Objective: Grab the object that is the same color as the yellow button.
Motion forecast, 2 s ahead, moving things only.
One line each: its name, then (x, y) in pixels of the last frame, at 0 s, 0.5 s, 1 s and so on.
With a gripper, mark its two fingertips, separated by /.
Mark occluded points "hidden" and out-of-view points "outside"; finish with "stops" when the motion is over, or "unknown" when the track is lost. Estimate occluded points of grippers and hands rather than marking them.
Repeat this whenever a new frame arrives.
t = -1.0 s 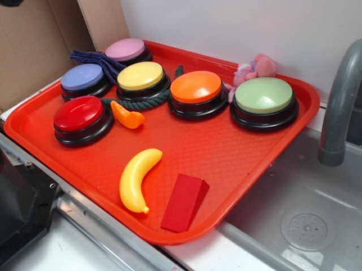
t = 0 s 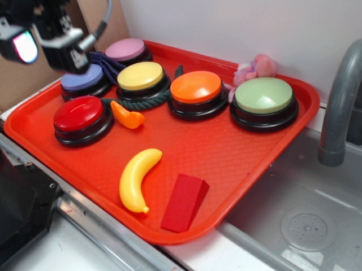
yellow toy banana: (136, 180) (133, 178) (120, 171) (122, 177) (115, 156)
robot's right gripper: (35, 63)/(76, 70) (73, 128)/(118, 135) (100, 169)/(144, 174) (105, 179)/(149, 183) (106, 167)/(134, 169)

